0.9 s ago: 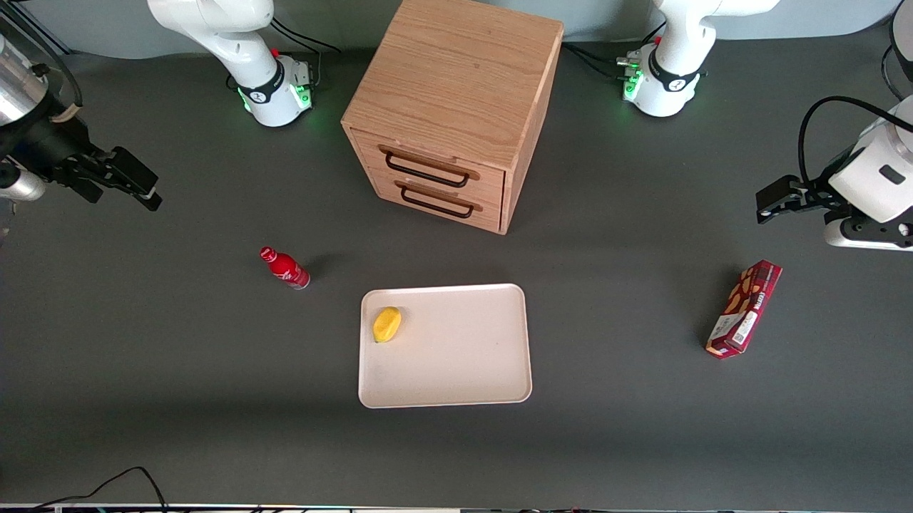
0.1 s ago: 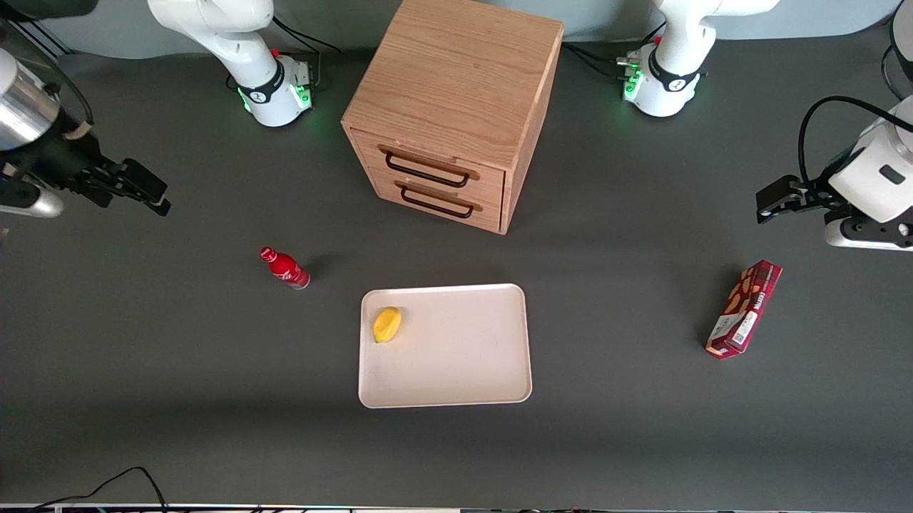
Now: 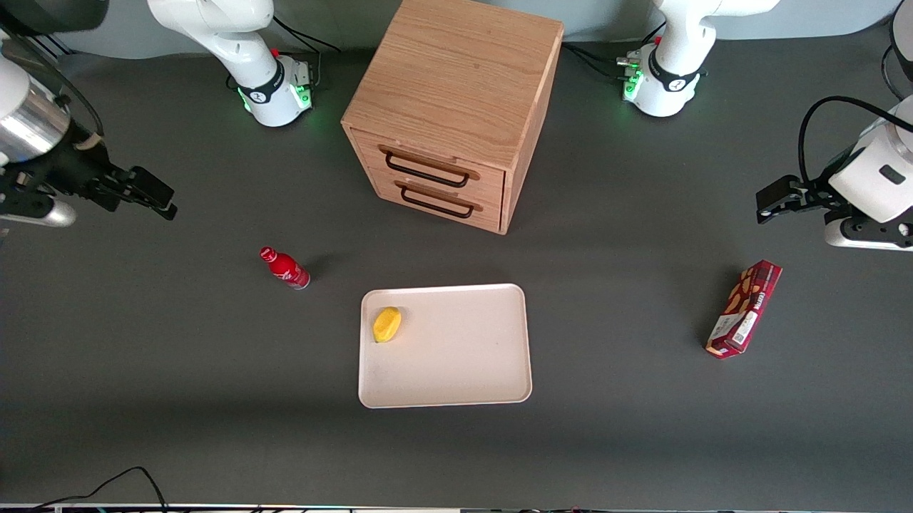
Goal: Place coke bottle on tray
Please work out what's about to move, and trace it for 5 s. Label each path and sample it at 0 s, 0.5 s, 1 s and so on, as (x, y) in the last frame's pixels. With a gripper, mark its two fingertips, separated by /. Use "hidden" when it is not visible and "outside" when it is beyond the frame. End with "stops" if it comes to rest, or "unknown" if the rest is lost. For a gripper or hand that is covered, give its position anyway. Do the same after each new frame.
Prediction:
red coke bottle: (285, 268) (285, 268) (285, 268) (285, 268) (285, 268) (290, 268) (288, 272) (283, 293) (346, 347) (362, 363) (375, 376)
gripper: (122, 209)/(175, 217) (185, 252)/(229, 258) (242, 267)/(281, 271) (258, 267)/(295, 272) (262, 265)/(294, 269) (272, 265)/(286, 266) (267, 267)/(282, 269) (249, 279)/(268, 279) (326, 340)/(343, 342) (345, 368)/(360, 370) (354, 376)/(369, 378)

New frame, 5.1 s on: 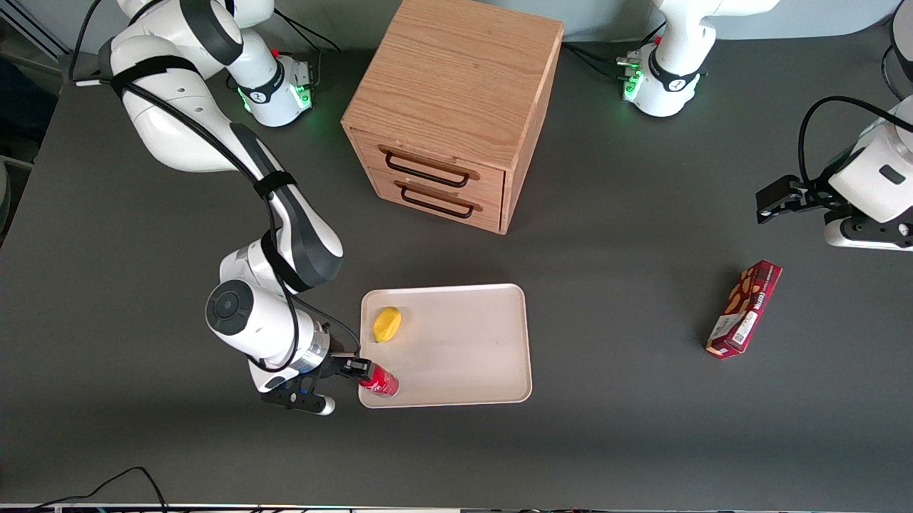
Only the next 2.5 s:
gripper: (351, 375)/(371, 379) (296, 370)/(342, 377) (178, 229)/(236, 233) (109, 193)/(165, 200) (105, 185)/(163, 185) (90, 198)/(145, 203)

